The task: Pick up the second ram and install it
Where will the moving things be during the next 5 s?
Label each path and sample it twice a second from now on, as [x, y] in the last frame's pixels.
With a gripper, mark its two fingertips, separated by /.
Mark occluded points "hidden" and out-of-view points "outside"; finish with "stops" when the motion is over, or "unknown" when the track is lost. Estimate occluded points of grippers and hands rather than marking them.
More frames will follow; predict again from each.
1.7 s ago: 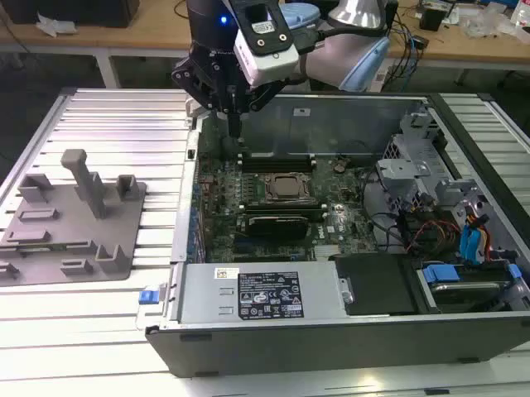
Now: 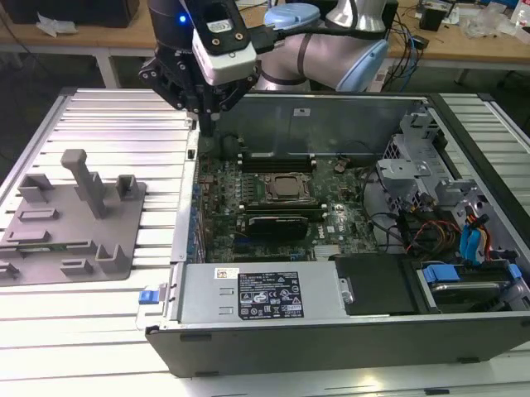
gripper: [208, 149]/[208, 149] [193, 149]/[193, 149] [177, 149]/[177, 149] [163, 149]/[163, 149] [151, 149]/[151, 149] [133, 149]/[133, 149] [124, 149]/[124, 149] [117, 149]/[117, 149] [104, 149]/[104, 149] [99, 149]/[99, 149] [91, 149]/[91, 149]

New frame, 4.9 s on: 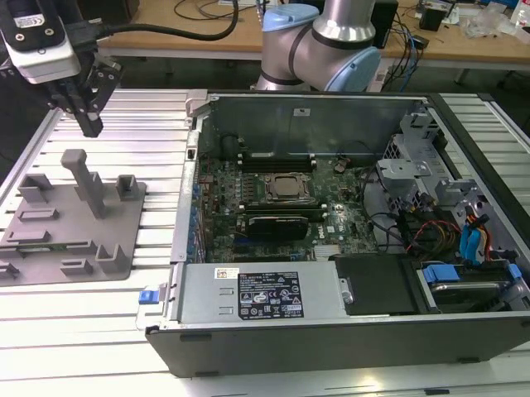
gripper: [93, 148]/[93, 148] [76, 149]/[76, 149] [57, 149]/[57, 149] [47, 149]/[47, 149] [40, 148]/[40, 148] [32, 149]/[32, 149] [29, 151]/[29, 151] [26, 159]/[26, 159] [20, 166]/[20, 166] [17, 171]/[17, 171] [17, 180]/[17, 180]

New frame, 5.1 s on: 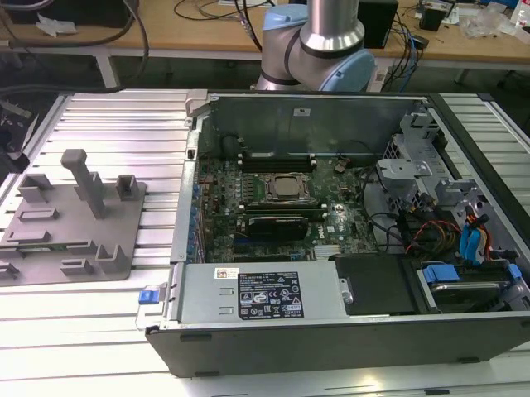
gripper: [17, 182]/[17, 182] [15, 192]/[15, 192] [15, 193]/[15, 193] [15, 194]/[15, 194] [15, 194]/[15, 194] [14, 193]/[14, 193] [13, 194]/[13, 194] [13, 194]/[13, 194] stops

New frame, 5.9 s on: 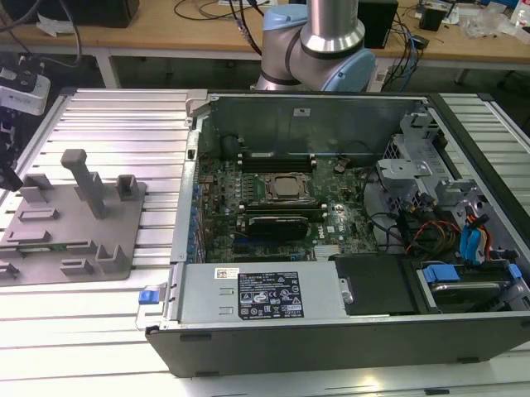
gripper: [10, 200]/[10, 200] [11, 203]/[11, 203] [12, 204]/[12, 204] [14, 210]/[14, 210] [15, 215]/[15, 215] [16, 217]/[16, 217] [17, 224]/[17, 224] [19, 230]/[19, 230] [20, 235]/[20, 235] [23, 241]/[23, 241] [23, 244]/[23, 244]

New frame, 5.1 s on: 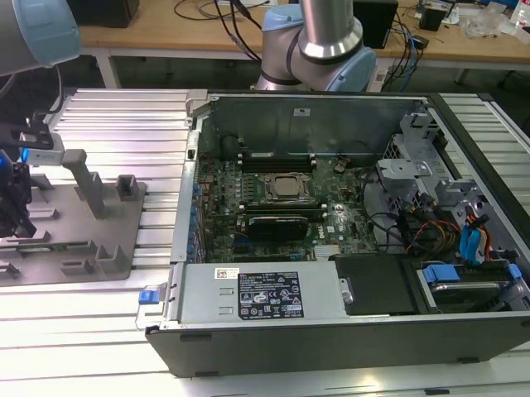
gripper: [23, 245]/[23, 245] [23, 248]/[23, 248] [23, 250]/[23, 250] [23, 250]/[23, 250] [26, 243]/[20, 257] [28, 246]/[23, 260] [31, 250]/[27, 264] [31, 251]/[27, 263] [30, 252]/[27, 261] stops

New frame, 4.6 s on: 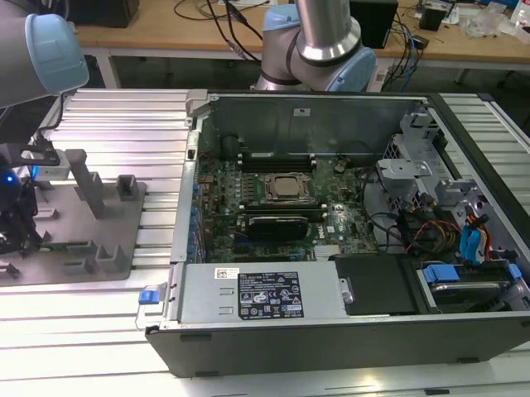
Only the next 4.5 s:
green RAM stick: [42, 249] [42, 249] [41, 246] [39, 241] [30, 230] [26, 223] [17, 211] [10, 201] [5, 192] [1, 182]
gripper: [29, 255]/[28, 259] [29, 256]/[28, 258] [29, 257]/[29, 257] [23, 250]/[23, 250] [16, 242]/[16, 242] [8, 233]/[8, 233] outside outside outside outside

